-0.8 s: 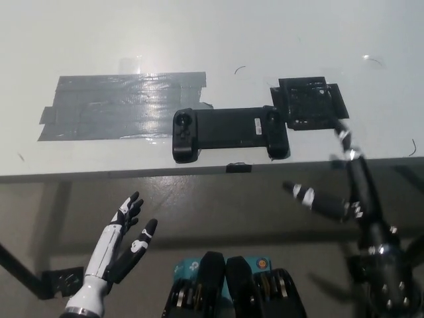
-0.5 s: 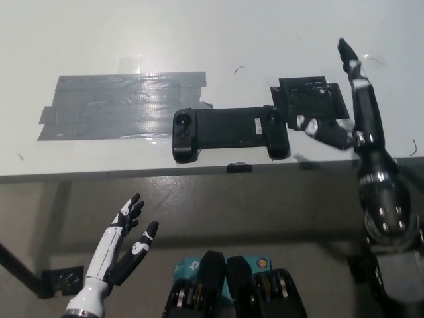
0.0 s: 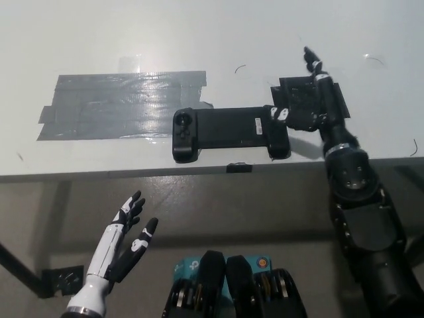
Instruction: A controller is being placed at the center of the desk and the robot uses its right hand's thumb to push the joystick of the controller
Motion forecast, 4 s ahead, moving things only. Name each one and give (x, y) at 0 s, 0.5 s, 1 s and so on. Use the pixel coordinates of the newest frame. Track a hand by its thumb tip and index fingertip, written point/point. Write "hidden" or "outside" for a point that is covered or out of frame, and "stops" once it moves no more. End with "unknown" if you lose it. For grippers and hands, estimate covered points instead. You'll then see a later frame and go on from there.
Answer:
right robot hand: (264, 109)/(306, 47) (255, 129)/(299, 78) (264, 125)/(308, 79) (275, 115)/(318, 76) (279, 111)/(321, 75) (284, 114)/(331, 66) (287, 156)/(336, 89) (276, 220)/(316, 149) (270, 235)/(305, 165)

